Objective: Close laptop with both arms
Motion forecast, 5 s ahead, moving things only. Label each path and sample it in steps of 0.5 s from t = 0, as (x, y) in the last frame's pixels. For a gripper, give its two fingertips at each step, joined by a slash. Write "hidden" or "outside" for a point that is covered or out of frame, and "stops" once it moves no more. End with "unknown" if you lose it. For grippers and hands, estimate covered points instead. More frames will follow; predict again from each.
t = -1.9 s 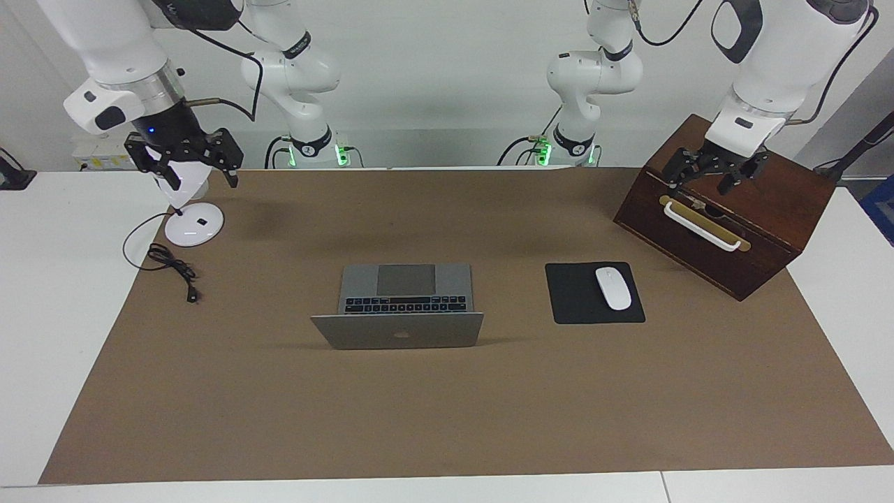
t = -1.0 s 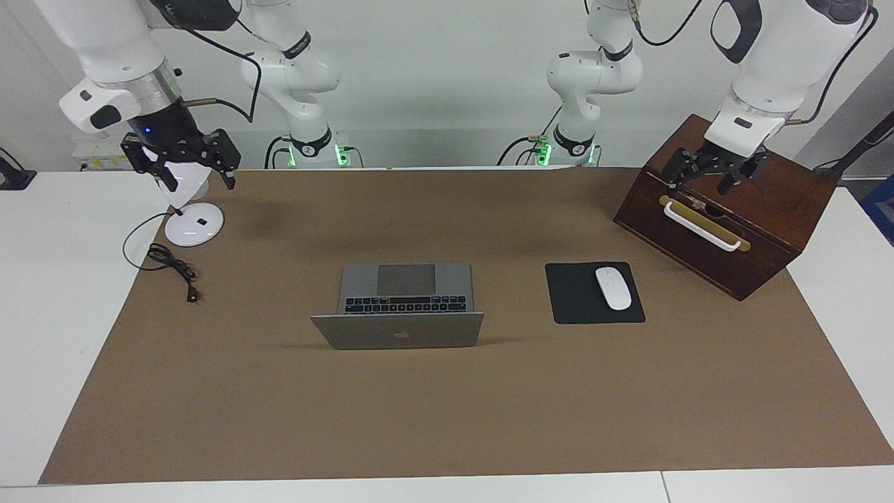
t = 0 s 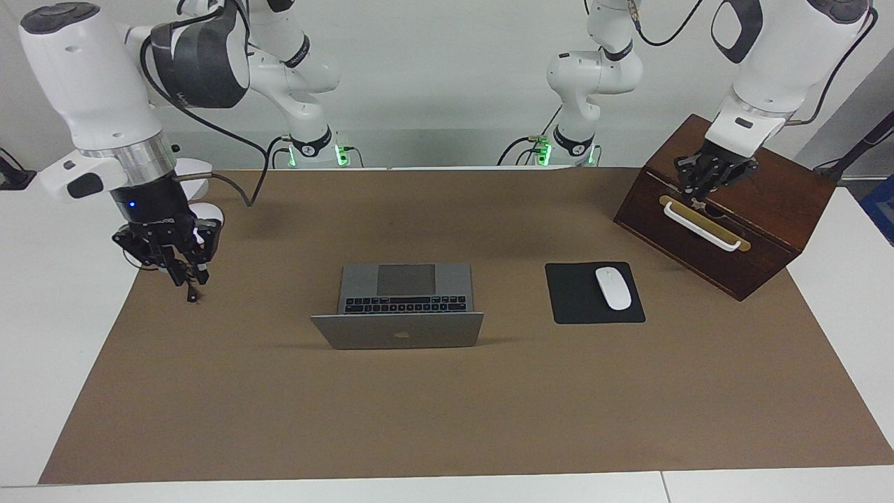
robot's left gripper: (687, 198)/(699, 197) (688, 211)/(688, 211) (639, 241)/(639, 241) (573, 247)/(573, 247) (507, 253)/(508, 253) (475, 265)/(475, 265) (456, 275)/(456, 275) (454, 275)/(455, 276) (456, 275)/(456, 275) (459, 274)/(460, 274) (463, 273)/(463, 273)
robot's right gripper: (180, 283)/(204, 281) (220, 326)/(221, 325) (290, 371)/(290, 371) (383, 361)/(384, 361) (383, 349)/(384, 349) (379, 344)/(379, 344) (373, 341)/(373, 341) (373, 335)/(374, 335) (377, 323)/(377, 323) (384, 297)/(384, 297) (389, 284)/(389, 284)

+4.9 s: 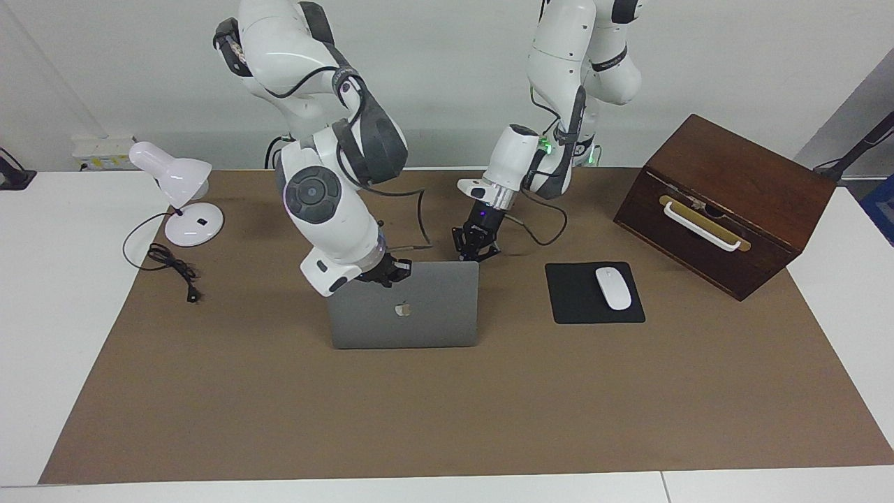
robot's left gripper: (462, 273)/(462, 273) (464, 273)/(464, 273) (464, 273)/(464, 273) (464, 273)/(464, 273) (464, 273)/(464, 273) (464, 273)/(464, 273) (464, 273)/(464, 273) (475, 276)/(475, 276) (499, 244)/(499, 244) (563, 203)/(563, 203) (620, 197)/(653, 201)
robot's right gripper: (388, 284)/(388, 284) (391, 285)/(392, 285) (391, 287)/(391, 287) (393, 294)/(394, 294) (395, 294)/(396, 294) (396, 296)/(396, 296) (360, 316)/(372, 316) (238, 331)/(284, 323) (217, 265)/(272, 258) (209, 233)/(264, 234) (192, 212)/(249, 214)

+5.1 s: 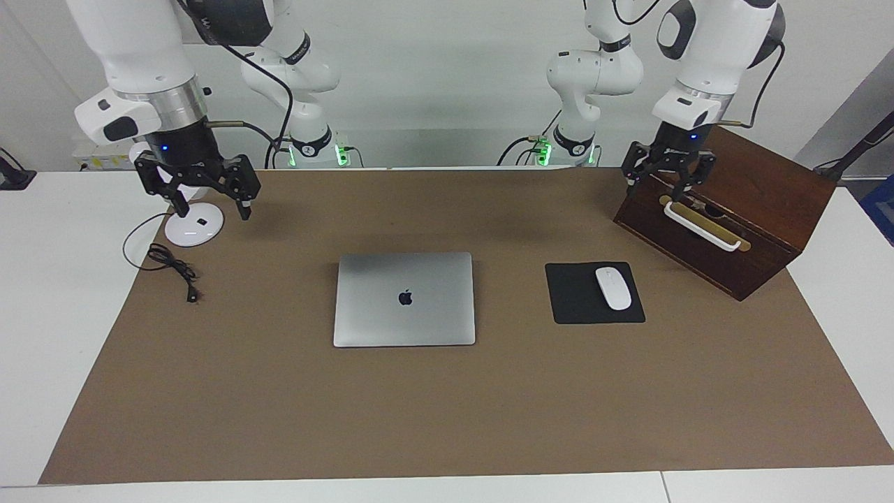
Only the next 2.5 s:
robot's left gripper: (634, 194)/(675, 198) (696, 185)/(742, 184) (701, 183)/(748, 182) (676, 196)/(724, 197) stops
robot's right gripper: (186, 214)/(243, 217) (149, 218)/(210, 217) (157, 206)/(214, 204) (159, 187)/(216, 187) (162, 188)/(218, 188) (177, 191)/(230, 191)

